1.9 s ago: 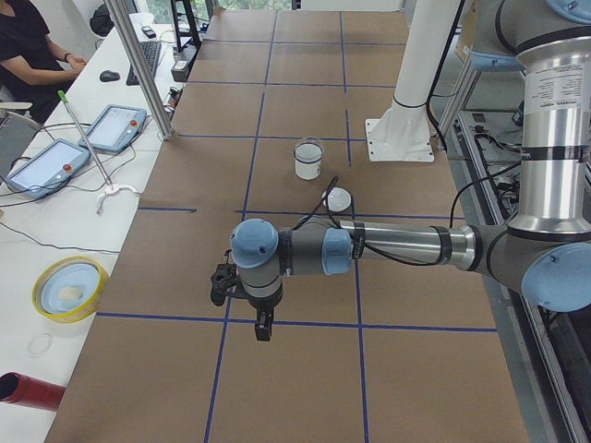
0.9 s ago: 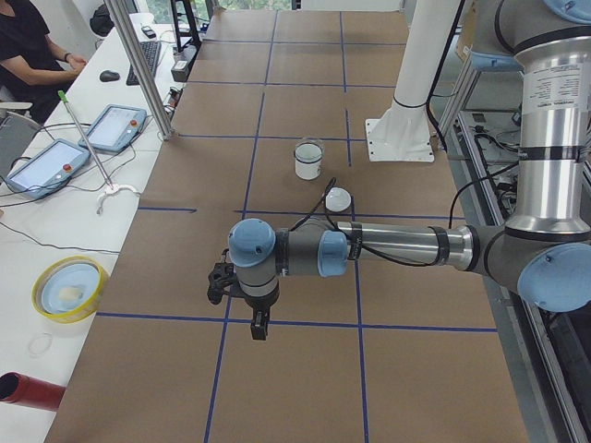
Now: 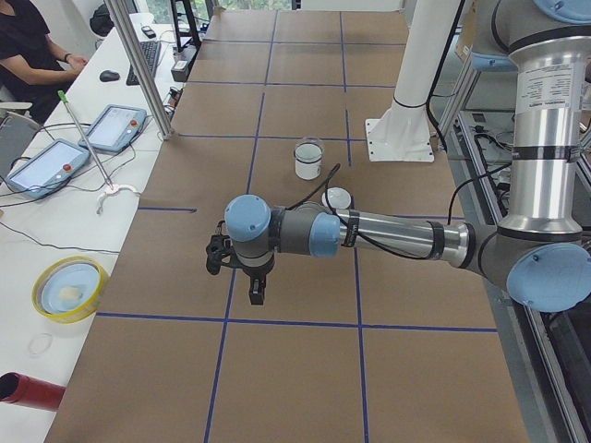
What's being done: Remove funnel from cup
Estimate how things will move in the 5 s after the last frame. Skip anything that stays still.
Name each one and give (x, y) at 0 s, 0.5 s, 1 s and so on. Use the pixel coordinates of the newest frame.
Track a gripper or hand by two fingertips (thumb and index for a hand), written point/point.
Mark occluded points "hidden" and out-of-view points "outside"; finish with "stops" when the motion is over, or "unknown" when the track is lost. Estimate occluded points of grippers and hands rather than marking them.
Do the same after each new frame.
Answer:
clear glass funnel: (308, 151) (308, 151) (308, 151) (308, 151) (308, 151) (308, 151) (308, 151) (308, 151) (305, 148) (297, 140) (289, 131)
human hand on the left: (81, 70)/(86, 72) (90, 70)/(97, 73) (100, 69)/(108, 73) stops
robot's left gripper: (260, 297)/(264, 264) (255, 243)/(253, 216) (268, 174)/(259, 155) (293, 150)/(282, 135) (309, 148)/(299, 134) (311, 148)/(302, 136) (309, 148)/(303, 139) (308, 147)/(302, 139) (306, 146)/(303, 141) (304, 137)/(304, 137) (294, 123)/(294, 123)

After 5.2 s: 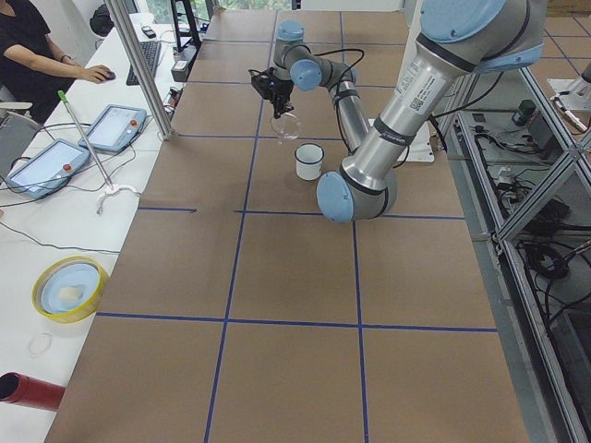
clear glass funnel: (285, 127) (250, 137) (225, 148) (230, 161) (231, 168) stops
robot's left gripper: (277, 119)/(276, 118) (235, 118)/(234, 118) (214, 137)/(214, 137) (220, 152)/(219, 151) (229, 157)/(229, 157) (227, 160)/(226, 159) (224, 161)/(224, 160) (226, 164)/(221, 153) (244, 164)/(234, 144) (275, 174)/(264, 155) (322, 193)/(306, 178)

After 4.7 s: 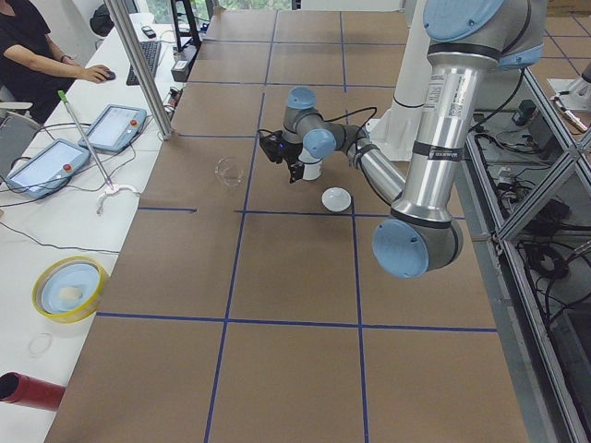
white round lid: (337, 199) (337, 199) (337, 199) (337, 199) (335, 197) (330, 189) (322, 174) (313, 159) (308, 150) stops
human hand on the left: (102, 68)/(112, 72) (99, 65)/(108, 68) (68, 41)/(75, 41) (38, 17)/(43, 13) (23, 5)/(27, 0) (24, 5)/(27, 0) (26, 5)/(29, 1) (28, 6)/(31, 2) (36, 14)/(41, 11) (54, 31)/(61, 31) (71, 46)/(79, 50)
robot's left gripper: (291, 182)/(279, 164) (333, 196)/(315, 182) (348, 202)/(330, 191) (348, 201)/(332, 192) (341, 196)/(333, 191) (337, 189)/(330, 185) (325, 164)/(317, 160) (315, 148)/(308, 144) stops

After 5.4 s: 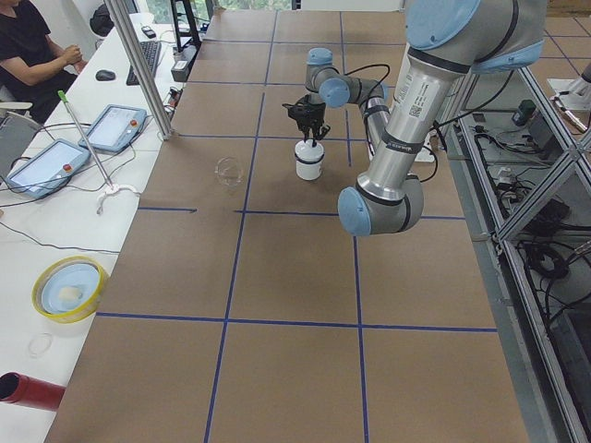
robot's left gripper: (314, 147)/(307, 143) (314, 147)/(307, 144) (314, 148)/(307, 144) (314, 148)/(307, 144) (321, 148)/(303, 138) (315, 145)/(298, 133) (285, 159)/(277, 141) (241, 216)/(246, 191) (225, 315)/(240, 281) (237, 345)/(250, 308) (247, 342)/(256, 304)

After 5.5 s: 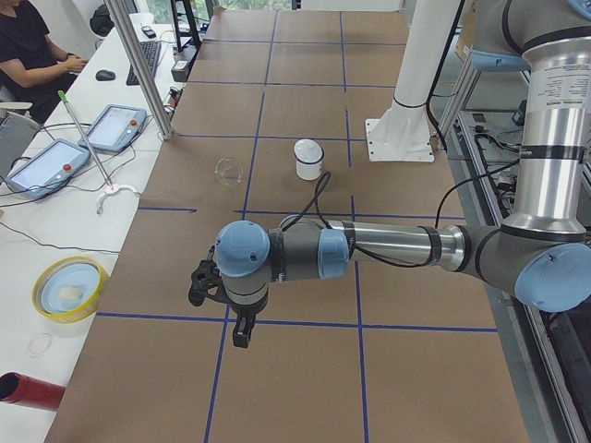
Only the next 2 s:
robot's left gripper: (246, 337)/(256, 300) (253, 334)/(263, 298) (256, 327)/(265, 293) (258, 323)/(262, 288) (254, 325)/(261, 290)

